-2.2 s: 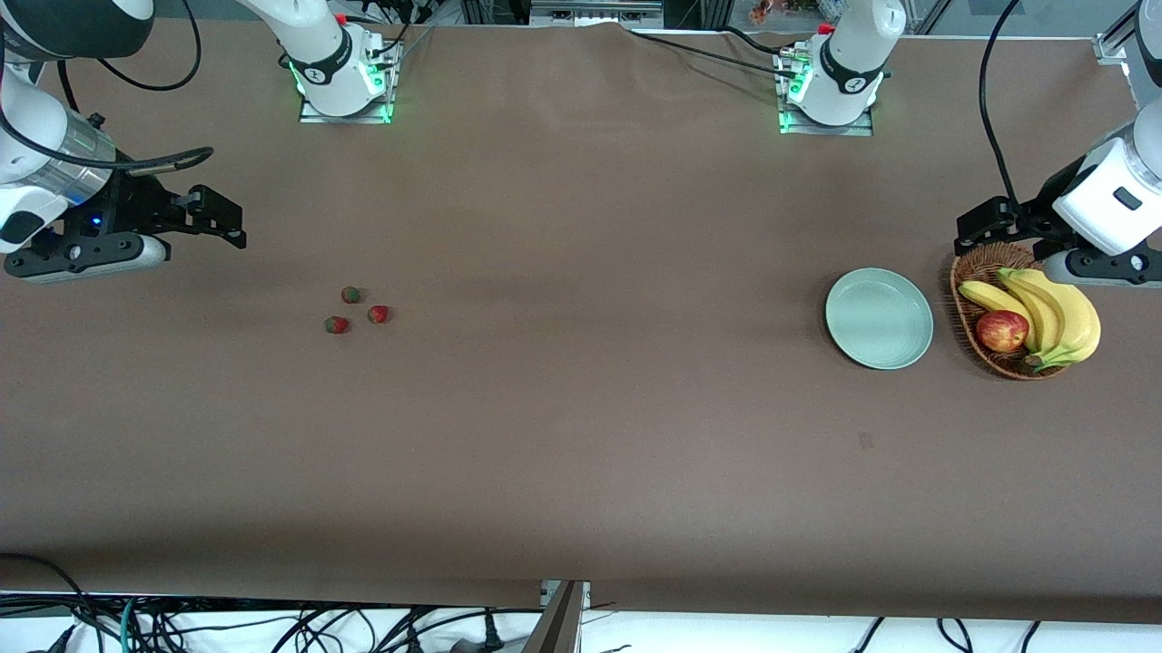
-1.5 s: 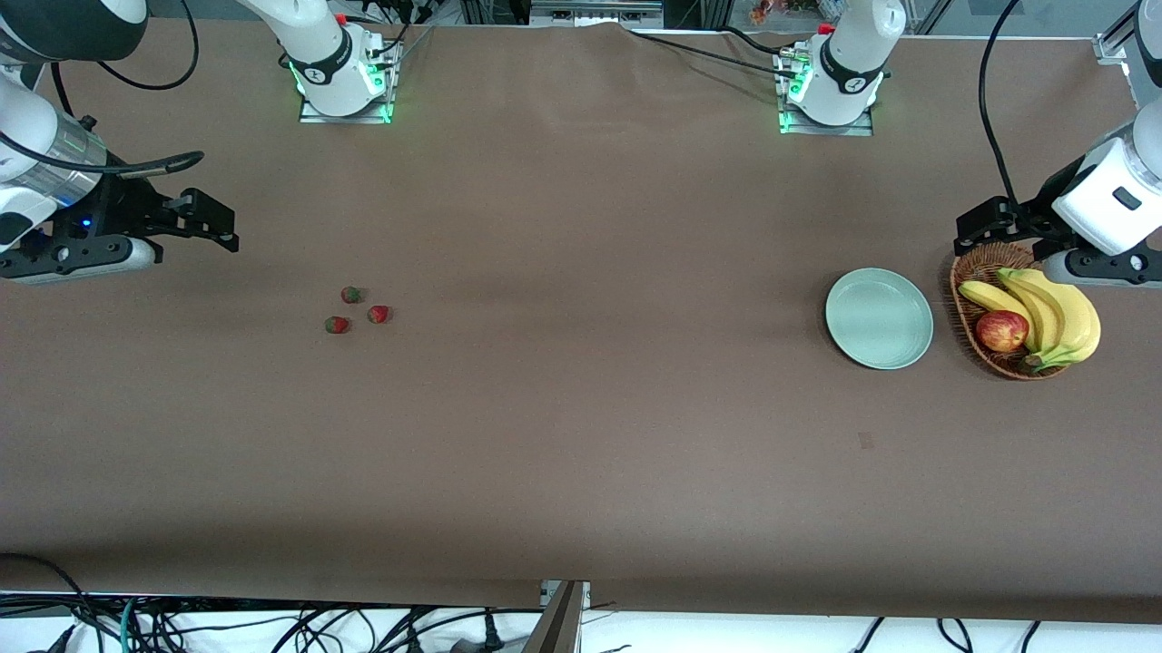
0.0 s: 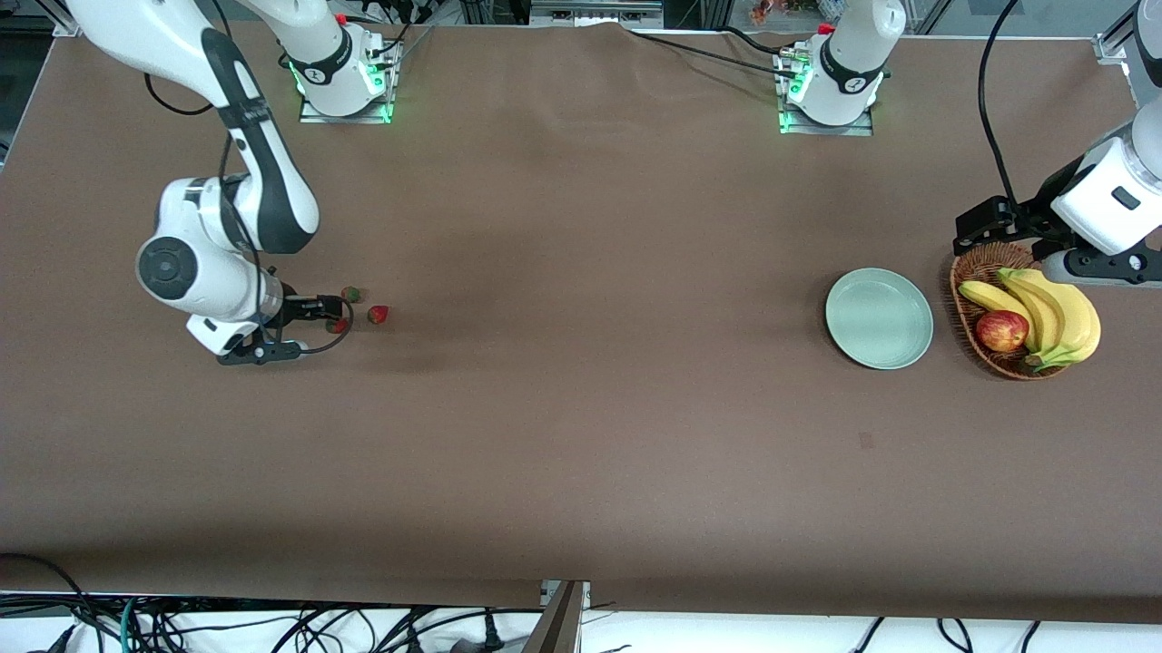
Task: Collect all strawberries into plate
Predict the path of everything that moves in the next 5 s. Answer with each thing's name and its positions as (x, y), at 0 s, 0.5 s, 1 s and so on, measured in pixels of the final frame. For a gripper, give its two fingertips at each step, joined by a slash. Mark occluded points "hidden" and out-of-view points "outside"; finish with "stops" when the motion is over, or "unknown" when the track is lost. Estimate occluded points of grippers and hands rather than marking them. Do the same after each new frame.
red strawberry: (336, 325) (336, 325) hidden hidden hidden hidden hidden hidden (667, 297) (668, 303) (668, 307)
robot's left gripper: (957, 249)/(1029, 252) (957, 249)/(1029, 252) (957, 249)/(1029, 252) (959, 249)/(1030, 251) (959, 250)/(1030, 250) (956, 250)/(1027, 250) (948, 255)/(1017, 256) (933, 265)/(999, 267) (924, 271)/(989, 272) (912, 275)/(976, 277) (808, 290)/(866, 288)
robot's right gripper: (282, 321)/(331, 317) (306, 326)/(351, 323) (318, 327)/(353, 325) (327, 327)/(345, 326) (330, 332)/(349, 331) (432, 321)/(452, 324) (591, 300)/(609, 306) (658, 288)/(674, 295) (657, 290)/(675, 297) (634, 303)/(662, 315) (547, 310)/(581, 318)

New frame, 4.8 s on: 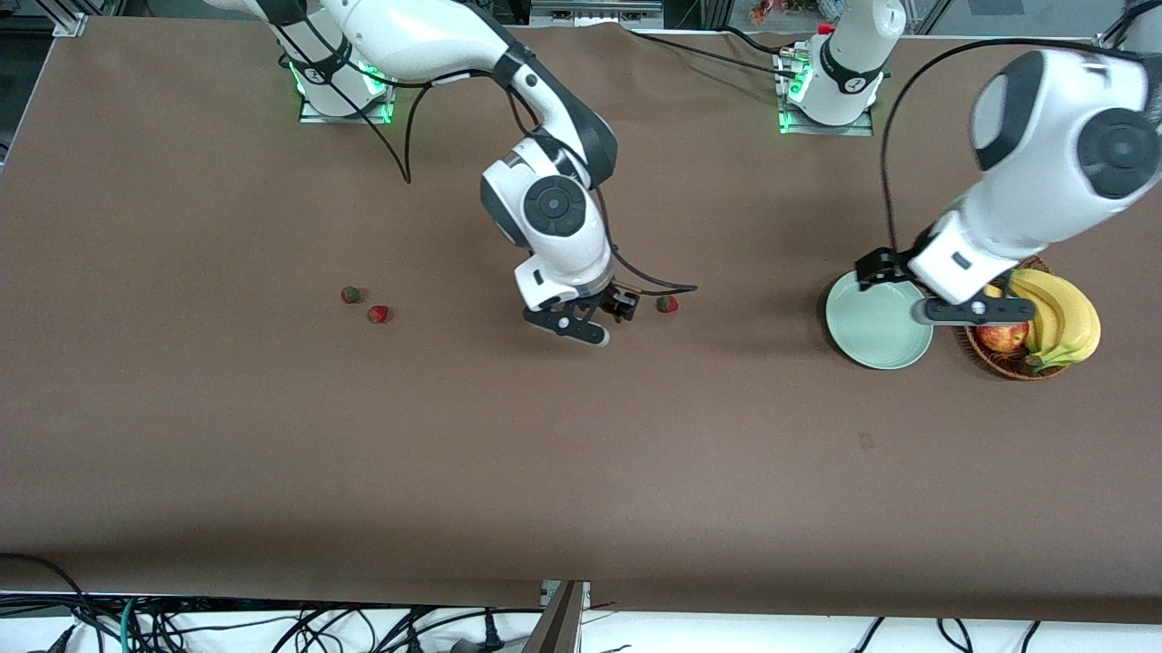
red strawberry: (668, 307) (668, 308) hidden hidden hidden hidden hidden hidden hidden hidden (910, 332)
red strawberry: (380, 314) (380, 314) hidden (380, 314) (380, 314) (382, 314) (387, 316) hidden (616, 299) (662, 292) (663, 292)
robot's left gripper: (857, 285)/(918, 285) (734, 303)/(788, 296) (680, 322)/(729, 307) (661, 328)/(706, 312) (649, 320)/(692, 304) (648, 310)/(679, 298) (660, 317)/(676, 310) (759, 323)/(778, 319) (902, 312)/(923, 313) (909, 312)/(928, 315) (897, 315)/(929, 319)
robot's right gripper: (582, 308)/(615, 319) (468, 325)/(505, 328) (375, 331)/(411, 328) (359, 318)/(392, 316) (360, 314)/(391, 313) (370, 317)/(387, 315) (383, 316)/(401, 316) (479, 299)/(497, 302) (598, 295)/(614, 301) (659, 290)/(674, 298) (645, 293)/(670, 306)

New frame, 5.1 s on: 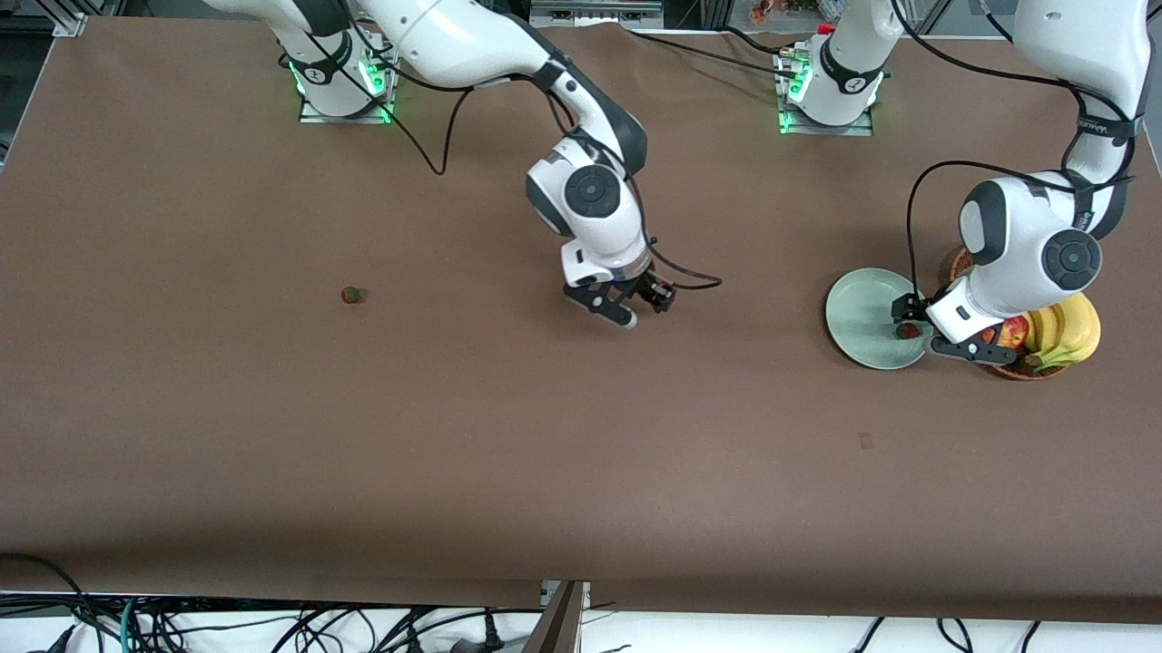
strawberry with dark green leaves: (352, 294) (352, 294) hidden (352, 294) (352, 294) (352, 294) (352, 294) (356, 294) hidden hidden (660, 287)
robot's left gripper: (896, 316)/(937, 322) (850, 318)/(902, 322) (721, 309)/(772, 308) (652, 304)/(699, 298) (636, 294)/(681, 288) (643, 293)/(671, 289) (656, 304)/(672, 300) (747, 313)/(766, 311) (863, 314)/(882, 314) (870, 321)/(887, 323) (864, 321)/(898, 324)
robot's right gripper: (631, 297)/(657, 310) (541, 295)/(574, 304) (402, 303)/(436, 303) (341, 298)/(372, 294) (331, 300)/(362, 295) (327, 301)/(357, 297) (336, 300)/(356, 297) (356, 297)/(372, 294) (439, 297)/(456, 296) (584, 288)/(601, 293) (647, 289)/(666, 298)

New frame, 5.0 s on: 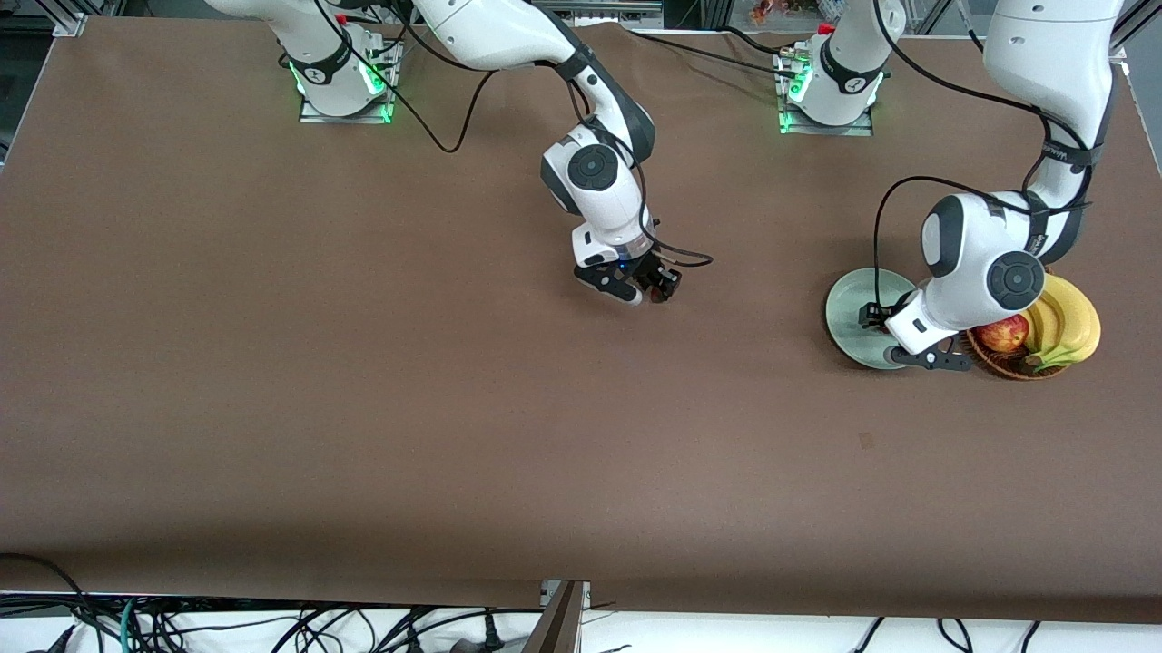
robot's left gripper: (864, 321)/(896, 324) (861, 317)/(912, 320) (761, 308)/(810, 304) (667, 288)/(712, 277) (654, 288)/(695, 272) (659, 287)/(684, 276) (663, 286)/(676, 279) (665, 302)/(676, 296) (739, 316)/(752, 312) (861, 318)/(875, 317) (857, 321)/(870, 321)
robot's right gripper: (646, 290)/(664, 298) (614, 296)/(649, 313) (516, 308)/(566, 326) (414, 294)/(471, 305) (236, 259)/(296, 264) (184, 195)/(250, 195) (173, 197)/(240, 196) (157, 198)/(225, 198) (134, 204)/(206, 206) stops

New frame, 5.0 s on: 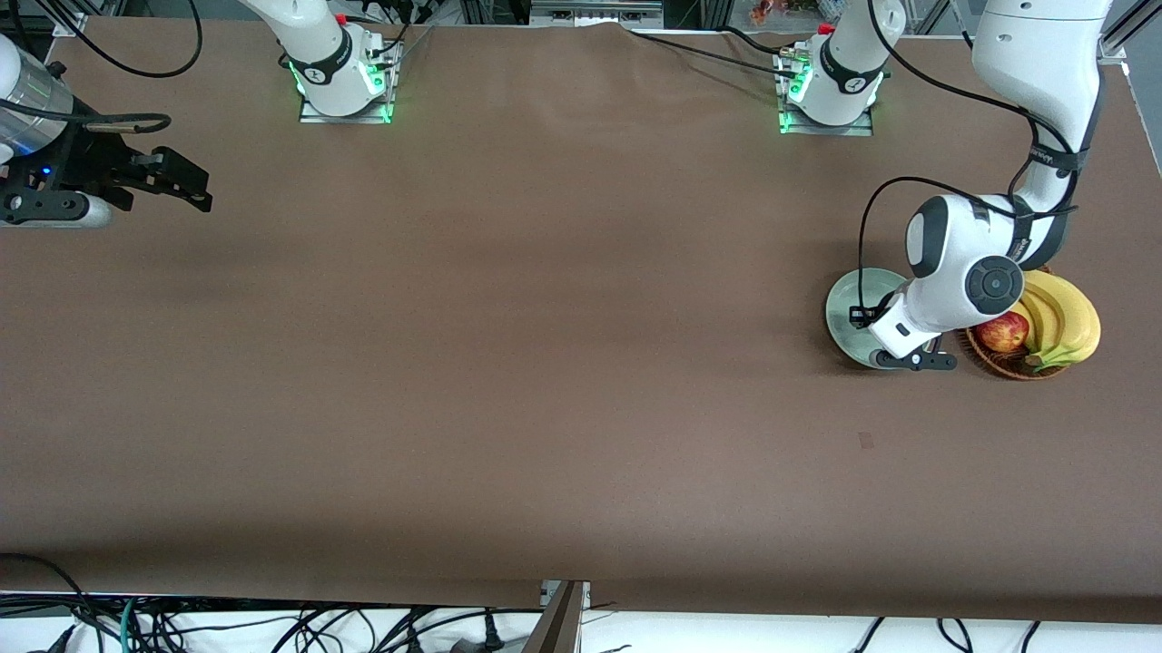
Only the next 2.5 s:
robot's left gripper: (858, 321)/(871, 321) (856, 326)/(893, 328) (891, 306)/(948, 311) (919, 268)/(985, 277) (939, 253)/(1007, 261) (958, 259)/(1029, 265)

